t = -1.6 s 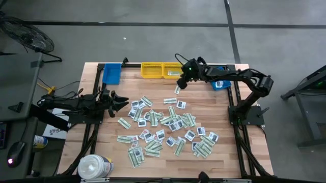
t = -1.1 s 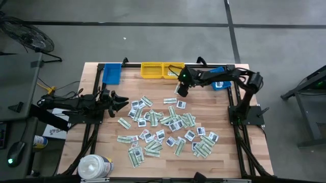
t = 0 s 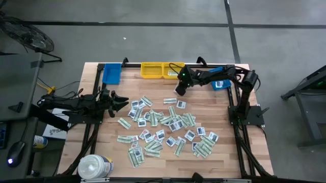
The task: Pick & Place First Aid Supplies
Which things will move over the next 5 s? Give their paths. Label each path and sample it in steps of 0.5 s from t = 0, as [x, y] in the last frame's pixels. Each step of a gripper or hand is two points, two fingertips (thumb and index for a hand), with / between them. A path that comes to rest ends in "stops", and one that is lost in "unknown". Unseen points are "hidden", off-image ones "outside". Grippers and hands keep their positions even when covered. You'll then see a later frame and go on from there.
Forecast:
green and white bandage packet: [178, 89] hidden hidden hidden hidden [172, 74] stops
robot's right gripper: [179, 87]/[180, 85] [176, 88]/[176, 88] [177, 71]/[177, 71] [177, 69]/[177, 69] [174, 71]/[174, 67] [173, 88]/[175, 83] [167, 106]/[168, 101] [165, 106]/[166, 101] [166, 102]/[167, 97] [167, 103]/[168, 101] [167, 104]/[168, 104]

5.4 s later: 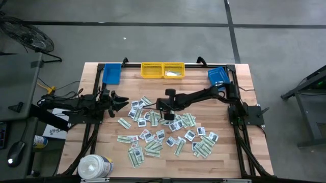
green and white bandage packet: hidden hidden [172, 90] [173, 78] hidden hidden hidden hidden [174, 72] stops
human hand: outside outside outside outside [185, 182]/[184, 175] [188, 180]/[185, 171] [190, 179]/[186, 167] outside outside outside outside
robot's right gripper: [165, 104]/[165, 104] [163, 102]/[163, 102] [166, 94]/[166, 94] [169, 80]/[169, 80] [169, 73]/[169, 73] [171, 71]/[171, 71] [171, 70]/[171, 70] [173, 68]/[173, 64] [183, 83]/[184, 80] [179, 100]/[180, 97] [183, 108]/[183, 105]

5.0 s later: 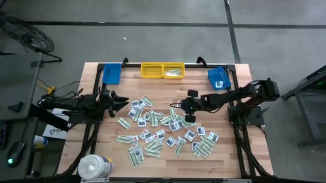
robot's right gripper: [183, 108]/[183, 105] [182, 108]/[182, 105] [183, 110]/[183, 105] [184, 110]/[184, 107] [185, 107]/[185, 106] [190, 98]/[190, 98] [203, 88]/[203, 88] [215, 81]/[215, 81] [221, 85]/[222, 84] [216, 87]/[221, 85] [219, 86]/[224, 84]

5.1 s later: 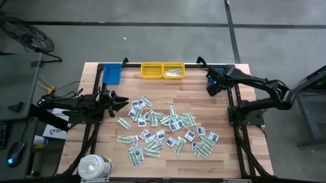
robot's right gripper: [219, 89]/[223, 86] [215, 108]/[219, 105] [216, 124]/[220, 122] [214, 136]/[218, 133] [211, 136]/[216, 134] [211, 136]/[213, 135] [211, 136]/[212, 135] [211, 136]/[213, 135] [213, 135]/[213, 135] [209, 118]/[209, 118] [213, 93]/[213, 93]

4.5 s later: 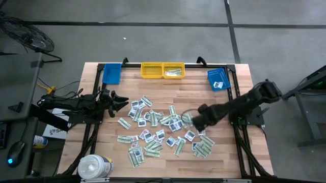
robot's right gripper: [209, 118]/[209, 118] [213, 93]/[213, 93] [221, 83]/[221, 82] [219, 83]/[223, 81] [213, 94]/[217, 90] [209, 108]/[212, 105] [205, 123]/[206, 119] [203, 130]/[203, 125] [201, 132]/[201, 127] [201, 131]/[201, 131] [198, 125]/[198, 124]

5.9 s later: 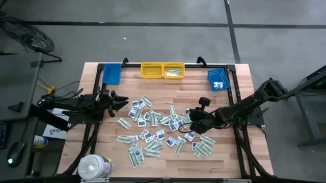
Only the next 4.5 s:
square alcohol wipe packet: [189, 112] [179, 104] [169, 95] [159, 86] [158, 87] [158, 88] [157, 88] hidden hidden hidden
robot's left gripper: [128, 99]/[128, 102] [127, 96]/[127, 101] [132, 92]/[133, 97] [147, 88]/[150, 93] [154, 85]/[157, 90] [156, 87]/[156, 88] [155, 87]/[155, 87] [142, 70]/[142, 70] [126, 64]/[126, 64] [118, 66]/[118, 66]
robot's right gripper: [189, 109]/[189, 109] [178, 101]/[178, 101] [165, 89]/[165, 89] [160, 86]/[160, 86] [159, 87]/[159, 87] [158, 88]/[158, 88] [158, 89]/[160, 87] [167, 88]/[173, 83] [171, 91]/[177, 86] [170, 92]/[176, 87]

